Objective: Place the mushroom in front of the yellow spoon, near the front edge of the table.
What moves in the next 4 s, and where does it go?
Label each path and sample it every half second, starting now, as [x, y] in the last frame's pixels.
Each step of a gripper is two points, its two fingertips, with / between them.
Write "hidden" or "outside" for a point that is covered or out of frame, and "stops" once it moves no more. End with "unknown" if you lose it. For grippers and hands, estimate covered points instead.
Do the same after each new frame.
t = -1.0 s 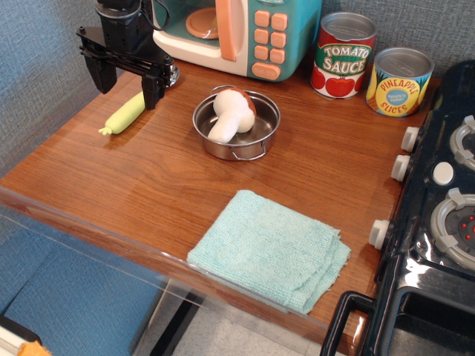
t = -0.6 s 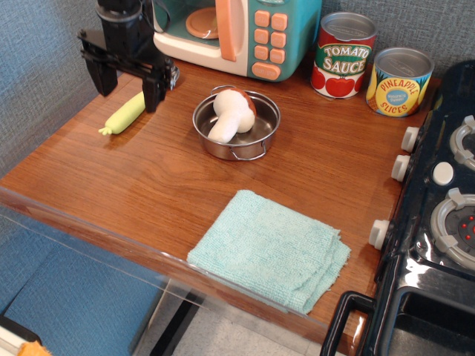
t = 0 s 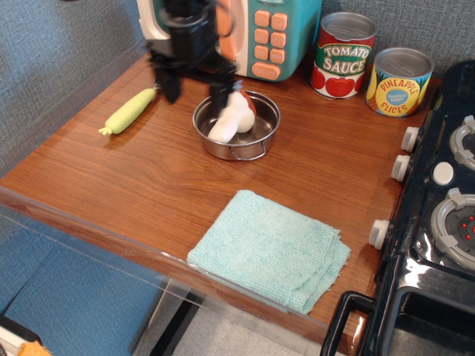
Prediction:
toy mushroom with brown cap: [233, 114] [233, 114] [231, 116] [238, 113] [203, 85] [103, 96] [65, 128] [64, 150] [65, 154]
black robot gripper: [171, 102]/[219, 115] [220, 99]/[264, 112] [219, 107]/[259, 118] [231, 103]/[262, 113] [201, 73]/[229, 82] [102, 85]/[130, 94] [58, 113]/[90, 124] [44, 130]/[87, 141] [34, 125]/[81, 139]

